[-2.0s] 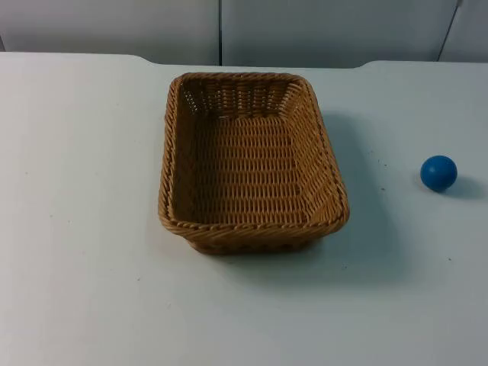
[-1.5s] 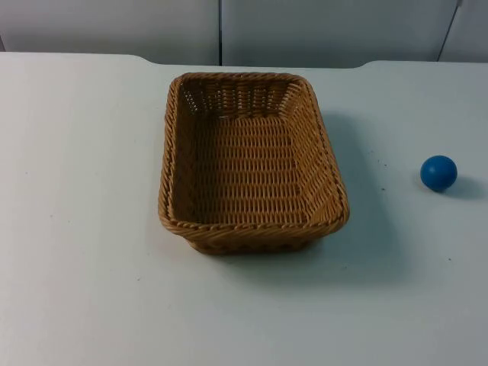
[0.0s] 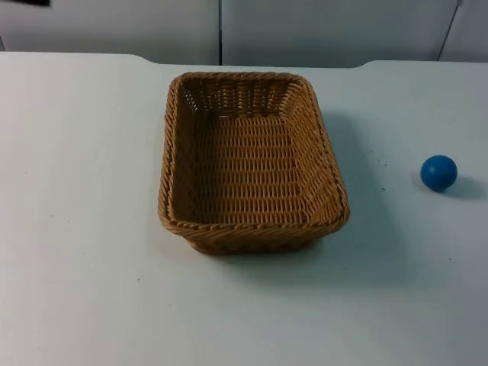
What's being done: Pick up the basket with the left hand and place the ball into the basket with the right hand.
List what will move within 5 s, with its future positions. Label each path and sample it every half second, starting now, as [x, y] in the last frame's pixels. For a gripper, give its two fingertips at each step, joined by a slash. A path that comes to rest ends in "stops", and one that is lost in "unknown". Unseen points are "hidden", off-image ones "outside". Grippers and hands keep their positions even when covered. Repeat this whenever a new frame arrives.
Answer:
brown wicker basket: [251, 165] [251, 165] [251, 165] [251, 165] [253, 165] [262, 166] [263, 150] [253, 106] [242, 63] [234, 72] [232, 75]
left gripper: outside [127, 113]/[212, 95] [136, 136]/[218, 117] [146, 159]/[224, 140] [157, 177]/[226, 160] [173, 174]/[214, 167] [174, 150]/[200, 150] [152, 95]/[185, 97] [131, 40]/[169, 45] [128, 49]/[165, 54] [128, 53]/[165, 59]

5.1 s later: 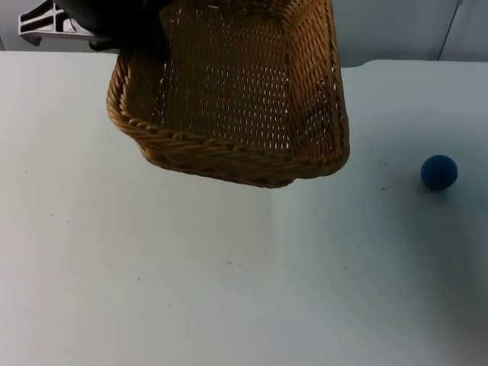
brown wicker basket: [232, 75] [233, 75] [231, 72] [216, 66] [216, 70] [216, 70] [216, 70] [216, 70] [220, 70] stops
blue ball: [438, 173] [438, 173] [438, 173] [438, 173] [438, 173] [439, 173] [443, 157] [447, 112] hidden hidden hidden
left gripper: [128, 53]/[165, 59] [130, 55]/[166, 60] [128, 55]/[165, 60] [114, 52]/[149, 57] [115, 56]/[151, 61] [115, 56]/[151, 61] [115, 56]/[151, 61] [116, 56]/[152, 61] [119, 56]/[155, 61] stops
right gripper: outside [458, 120]/[486, 124] [429, 139]/[486, 143] [414, 147]/[472, 149] [411, 172]/[468, 173] [412, 183]/[465, 183] [425, 169]/[462, 169] [427, 124]/[465, 126] outside outside outside

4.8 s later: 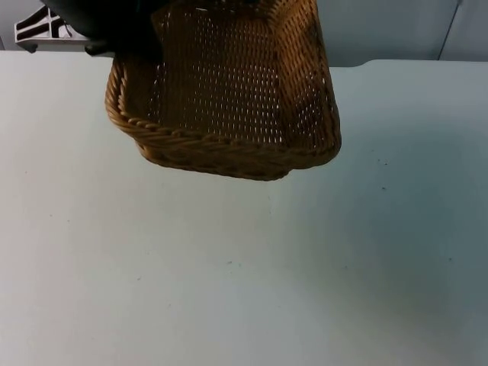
brown wicker basket: [223, 70] [223, 72] [223, 81] [222, 83] [221, 86] [220, 88] [224, 92] [245, 97] [245, 102] [223, 154] [227, 167]
blue ball: hidden [246, 20] [278, 143] [275, 147] [273, 152] [271, 155] [274, 158] [294, 160] [289, 174] [271, 228] [270, 233]
left gripper: [122, 56]/[158, 62] [123, 59]/[159, 64] [123, 67]/[158, 72] [122, 68]/[158, 74] [121, 69]/[157, 75] [121, 70]/[157, 76] [126, 73]/[162, 78] [149, 83]/[182, 86] [158, 99]/[184, 98] [136, 163]/[159, 160] [135, 171]/[166, 168]
right gripper: outside [219, 5]/[276, 5] [209, 0]/[276, 10] outside outside outside outside outside outside outside outside

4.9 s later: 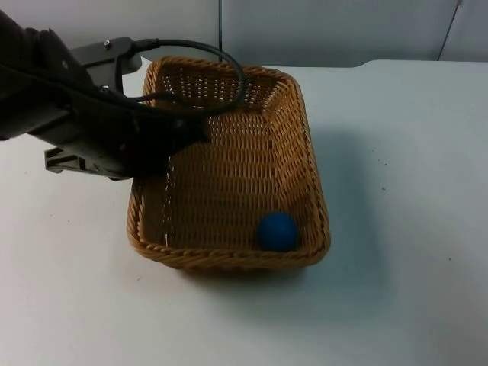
brown wicker basket: [226, 165] [229, 172] [231, 179] stops
blue ball: [278, 233] [240, 234] [202, 234] [187, 235] stops
left gripper: [138, 178]/[162, 175] [124, 142]/[178, 138] [110, 107]/[194, 101] outside outside outside outside outside outside outside outside

